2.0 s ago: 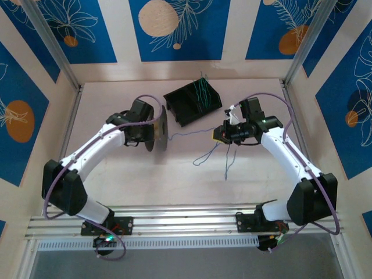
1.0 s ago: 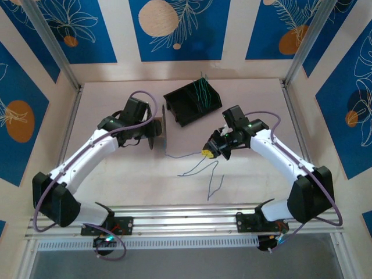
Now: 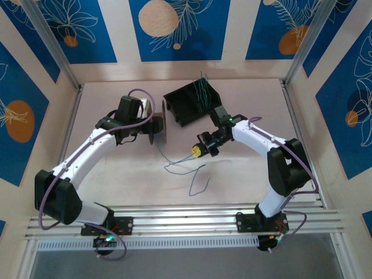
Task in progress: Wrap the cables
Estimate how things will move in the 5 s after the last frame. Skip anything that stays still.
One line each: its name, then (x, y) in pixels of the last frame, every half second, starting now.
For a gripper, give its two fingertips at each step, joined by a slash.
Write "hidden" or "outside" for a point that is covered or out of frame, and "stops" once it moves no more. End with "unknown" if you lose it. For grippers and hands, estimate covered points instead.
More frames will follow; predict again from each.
dark gray spool: (157, 123) (158, 123) (158, 123) (158, 124) (160, 125) (159, 122) (160, 120) (166, 129) (169, 130) (168, 124) (164, 119)
blue cable: (183, 166) (180, 162) (178, 159) (178, 158) (178, 158) (181, 157) (187, 149) (192, 137) (191, 134) (185, 137) (178, 137)
robot's left gripper: (142, 124)/(160, 124) (144, 127)/(159, 127) (146, 128)/(157, 129) (148, 128)/(156, 129) (152, 128)/(153, 128) (147, 124)/(148, 124) (147, 123)/(147, 123) (151, 132)/(152, 132) (157, 133)/(158, 134) (157, 125)/(157, 125) (151, 124)/(152, 125)
robot's right gripper: (193, 155)/(193, 155) (190, 149)/(190, 149) (189, 145)/(189, 146) (188, 145)/(189, 145) (188, 144)/(188, 144) (189, 146)/(189, 146) (197, 136)/(197, 136) (195, 119)/(196, 119) (191, 117)/(191, 117) (178, 121)/(179, 121) (164, 128)/(168, 129)

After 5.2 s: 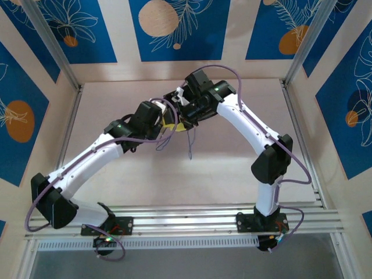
dark gray spool: (163, 117) (164, 114) (166, 109) (169, 109) (169, 109) (170, 109) (159, 95) (136, 74) (123, 72) (128, 70) (143, 76)
blue cable: (176, 134) (183, 127) (184, 121) (184, 121) (185, 121) (185, 121) (180, 123) (174, 128) (180, 132) (189, 130) (204, 126)
robot's left gripper: (151, 122)/(151, 123) (153, 119)/(154, 120) (151, 116)/(151, 116) (153, 116)/(153, 116) (155, 117)/(155, 117) (155, 117)/(155, 117) (149, 111)/(150, 111) (128, 85)/(129, 85) (113, 83)/(113, 82) (118, 82)/(118, 82) (127, 83)/(128, 83)
robot's right gripper: (163, 126)/(171, 129) (168, 116)/(180, 120) (197, 112)/(207, 115) (195, 112)/(202, 114) (191, 108)/(197, 111) (187, 112)/(192, 114) (184, 113)/(184, 113) (170, 136)/(170, 136) (188, 151)/(188, 151) (201, 149)/(201, 149) (213, 138)/(214, 138)

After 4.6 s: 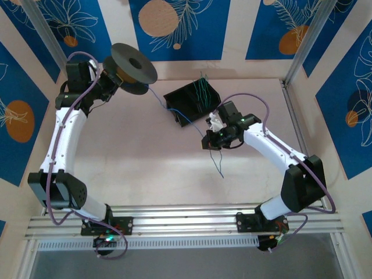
dark gray spool: (130, 70) (146, 78) (168, 106) (176, 129) (178, 135) (177, 131) (176, 128) (166, 121) (164, 119) (167, 118) (170, 117)
blue cable: (191, 129) (208, 125) (220, 124) (225, 122) (225, 120) (212, 126) (199, 131) (190, 145) (189, 154) stops
robot's left gripper: (120, 81)/(120, 80) (129, 86)/(129, 86) (152, 112)/(152, 112) (160, 130)/(161, 131) (165, 135)/(166, 135) (165, 135)/(166, 136) (163, 128)/(164, 128) (155, 124)/(156, 124) (153, 122)/(154, 122) (155, 123)/(156, 123) (160, 125)/(160, 125)
robot's right gripper: (203, 148)/(203, 148) (217, 136)/(217, 136) (229, 130)/(229, 130) (235, 118)/(235, 119) (231, 107)/(231, 107) (208, 107)/(209, 107) (183, 119)/(183, 119) (170, 141)/(170, 141) (173, 155)/(173, 155) (172, 155)/(172, 155) (181, 153)/(181, 153)

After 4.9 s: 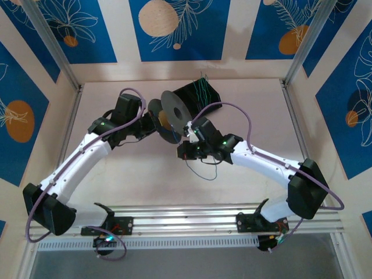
dark gray spool: (169, 117) (173, 118) (175, 117) (174, 115) (170, 114) (169, 114) (167, 113) (166, 115) (167, 118) (161, 116) (162, 115)
blue cable: (190, 155) (195, 154) (197, 152) (196, 150) (189, 148) (183, 145) (182, 143) (184, 143) (172, 136) (170, 148) (170, 148)
robot's left gripper: (159, 124)/(159, 124) (161, 126)/(162, 125) (164, 125)/(165, 125) (160, 122)/(161, 122) (156, 121)/(156, 121) (158, 122)/(158, 121) (157, 118)/(157, 118) (155, 123)/(156, 123) (155, 125)/(156, 125) (151, 124)/(152, 124) (150, 123)/(150, 123)
robot's right gripper: (178, 154)/(178, 154) (184, 151)/(184, 151) (190, 147)/(191, 147) (185, 149)/(189, 149) (179, 145)/(193, 144) (166, 140)/(177, 139) (164, 138)/(179, 135) (174, 132)/(184, 127) (159, 119)/(159, 121) (151, 139)/(158, 144) (172, 136)/(176, 135)

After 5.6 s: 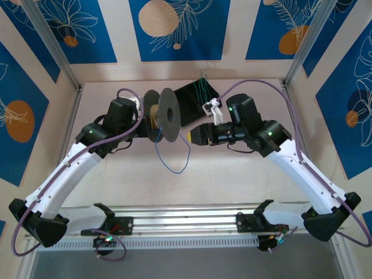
dark gray spool: (162, 115) (162, 116) (162, 115) (163, 107) (166, 111) (174, 134) (185, 149) (192, 151) (192, 147) (189, 137) (185, 128)
blue cable: (170, 149) (170, 150) (171, 151) (184, 146) (194, 140) (202, 137) (205, 139) (199, 137) (194, 136) (189, 137) (185, 137)
robot's left gripper: (149, 123)/(149, 123) (149, 124)/(150, 124) (149, 123)/(150, 123) (145, 105)/(146, 105) (147, 120)/(147, 120) (157, 139)/(157, 139) (170, 151)/(170, 152) (178, 152)/(179, 152) (182, 146)/(183, 146) (182, 142)/(182, 142) (176, 135)/(177, 135)
robot's right gripper: (188, 137)/(195, 136) (178, 138)/(183, 137) (184, 141)/(184, 141) (215, 150)/(215, 150) (235, 133)/(235, 133) (244, 106)/(244, 106) (236, 86)/(236, 86) (198, 83)/(198, 83) (193, 95)/(193, 95) (185, 122)/(185, 122) (182, 144)/(182, 144)

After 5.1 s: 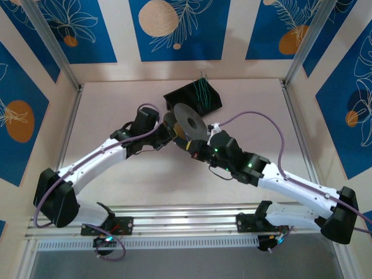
dark gray spool: (184, 126) (181, 129) (181, 130) (183, 127) (185, 123) (186, 122) (180, 116) (159, 117) (153, 122) (162, 131) (167, 136)
blue cable: (184, 137) (185, 138) (185, 137) (185, 133) (186, 128) (186, 126) (176, 118) (156, 118) (151, 123) (161, 131) (166, 137)
robot's left gripper: (175, 135)/(175, 134) (169, 137)/(169, 136) (169, 137)/(169, 137) (172, 136)/(173, 136) (176, 133)/(177, 133) (176, 133)/(176, 133) (169, 127)/(170, 127) (151, 126)/(151, 126) (138, 133)/(138, 133) (150, 139)/(151, 139) (159, 136)/(160, 136)
robot's right gripper: (188, 145)/(189, 145) (206, 147)/(206, 147) (211, 143)/(211, 143) (213, 135)/(213, 136) (213, 127)/(213, 127) (213, 127)/(213, 128) (218, 130)/(217, 133) (223, 125)/(227, 140) (215, 113)/(227, 121) (201, 79)/(212, 81) (203, 81)/(209, 81)

